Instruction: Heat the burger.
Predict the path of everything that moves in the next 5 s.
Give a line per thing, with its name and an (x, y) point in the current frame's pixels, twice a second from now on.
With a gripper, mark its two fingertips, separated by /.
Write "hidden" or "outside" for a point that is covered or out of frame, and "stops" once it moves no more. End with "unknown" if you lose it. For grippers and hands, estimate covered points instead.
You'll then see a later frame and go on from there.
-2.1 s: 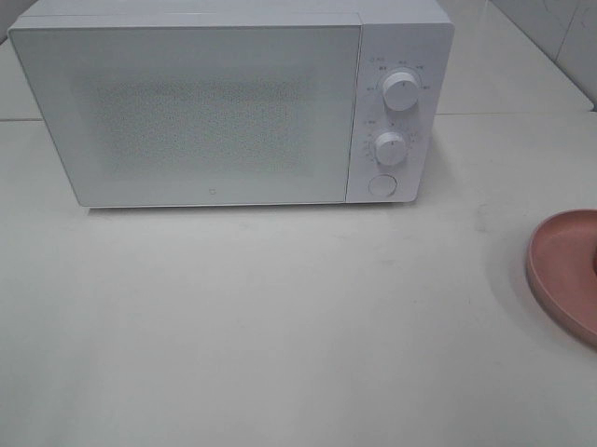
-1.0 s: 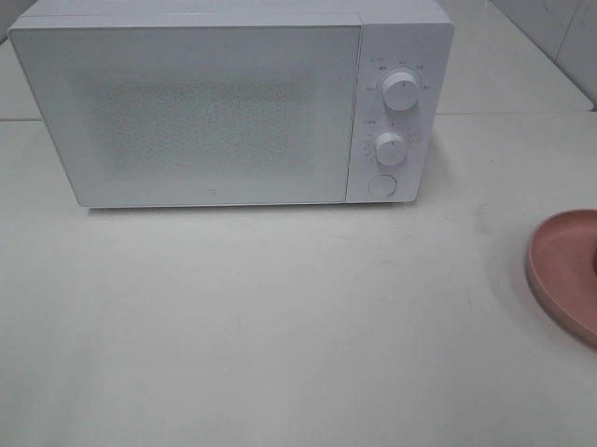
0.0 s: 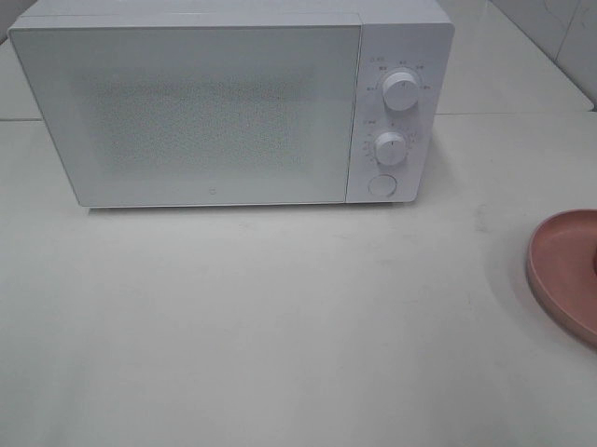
black robot gripper: outside outside (571, 144)/(578, 144) (533, 152)/(541, 152) (495, 160)/(503, 160) (457, 168)/(465, 168) (419, 174)/(426, 174) (398, 182)/(406, 183) (409, 188)/(414, 194) (411, 197)/(412, 206) (397, 200)/(398, 210)

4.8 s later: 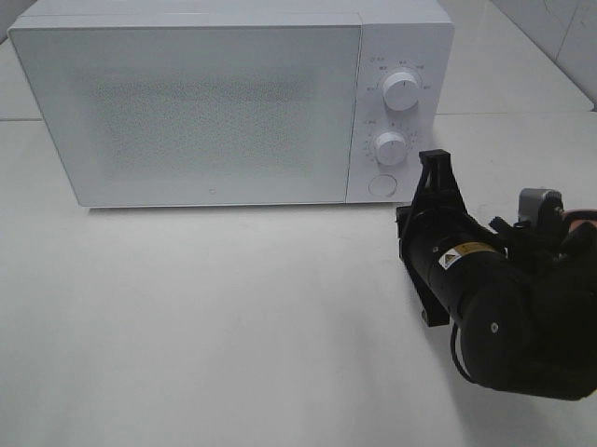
white microwave door: (194, 114) (194, 114) (194, 114) (194, 114) (194, 114) (189, 126) (160, 177) (131, 203) stops
black robot gripper: (399, 209)/(400, 218) (392, 191)/(393, 200) (382, 188)/(383, 196) (375, 189)/(376, 196) (376, 184)/(377, 191) (375, 181)/(376, 187) (374, 181)/(375, 187) (375, 181)/(376, 187) (382, 184)/(383, 191) (390, 202)/(392, 209) (382, 237)/(386, 244)

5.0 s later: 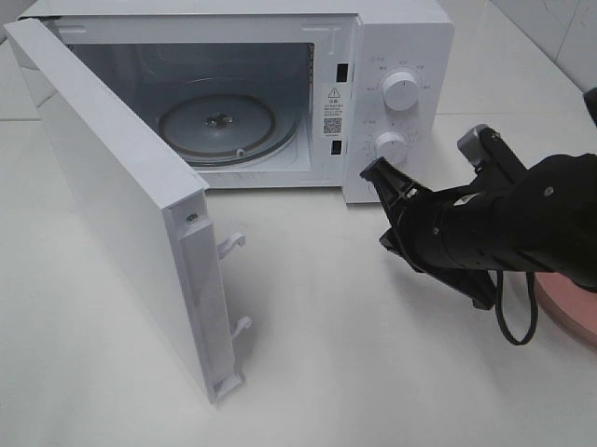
black robot gripper: (382, 237)/(386, 244) (399, 313)/(406, 317) (436, 343)/(446, 348) (493, 301)/(505, 305) (542, 279)/(565, 275) (531, 286)/(595, 265) (518, 295)/(595, 272) (505, 305)/(585, 282) (505, 314)/(577, 291) (512, 319)/(567, 302) (536, 314)/(557, 305)

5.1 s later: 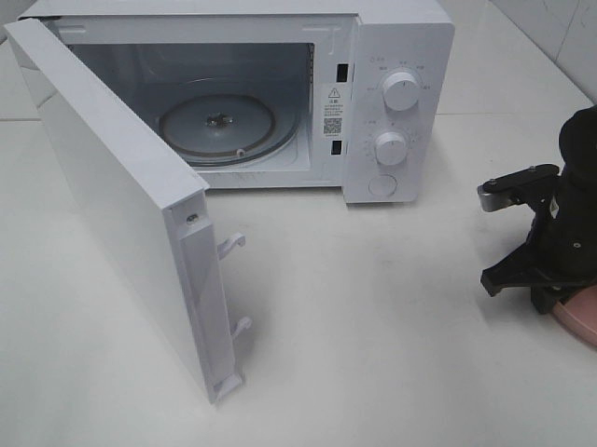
pink plate: (576, 276) (582, 274) (588, 277) hidden hidden (584, 243) (564, 249) (540, 246) (515, 242) (480, 231) (414, 223)
burger: hidden hidden hidden hidden hidden hidden (580, 202) (555, 198) (524, 193) (480, 180) (401, 167)
black robot gripper: (542, 313)/(555, 305) (560, 315)/(571, 305) (570, 319)/(580, 309) (582, 315)/(590, 305) (595, 297)/(595, 287) (591, 285)/(593, 270) (578, 284)/(580, 267) (560, 277)/(562, 259) (540, 269)/(542, 250) (511, 262)/(513, 242) (462, 258)/(463, 238)

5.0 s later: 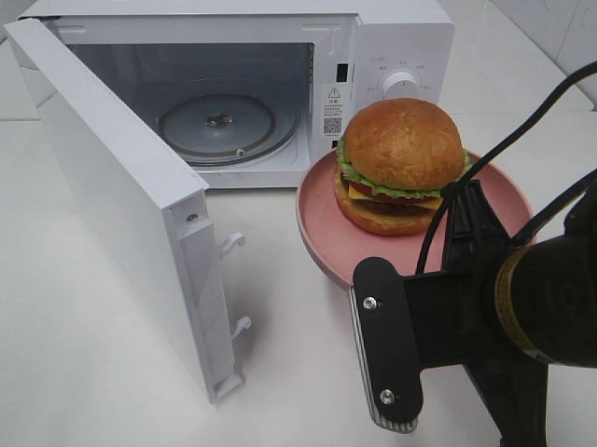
pink plate: (414, 223) (396, 223) (377, 223) (359, 223) (333, 210) (306, 197) (281, 178) (250, 168) (226, 149) (216, 137) (212, 128)
burger: (401, 167) (378, 170) (356, 174) (333, 178) (308, 166) (284, 155) (263, 139) (230, 131) (211, 112) (203, 99) (200, 91)
black robot gripper: (462, 258)/(463, 238) (458, 257)/(459, 238) (454, 256)/(455, 238) (450, 255)/(451, 238) (417, 240)/(419, 224) (384, 224)/(387, 210) (347, 196)/(350, 183) (309, 181)/(312, 168) (276, 158)/(278, 145) (260, 145)/(262, 133) (252, 138)/(254, 127)

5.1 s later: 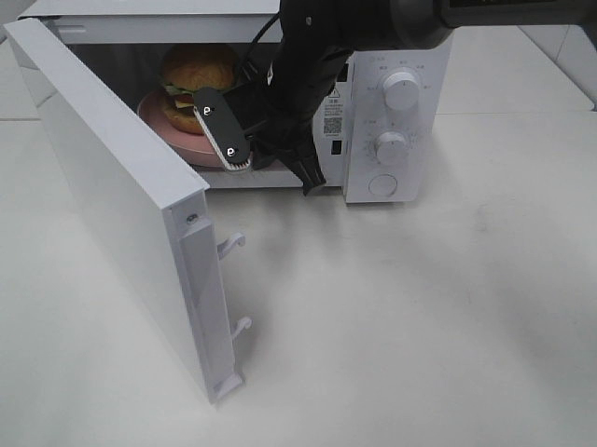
black robot gripper: (250, 137)/(252, 126) (240, 135)/(242, 124) (241, 147)/(242, 125) (241, 160)/(242, 127) (246, 177)/(245, 119) (254, 183)/(251, 110) (270, 178)/(267, 103) (300, 173)/(298, 98) (336, 170)/(337, 97) (393, 202)/(405, 132) (485, 266)/(497, 197)

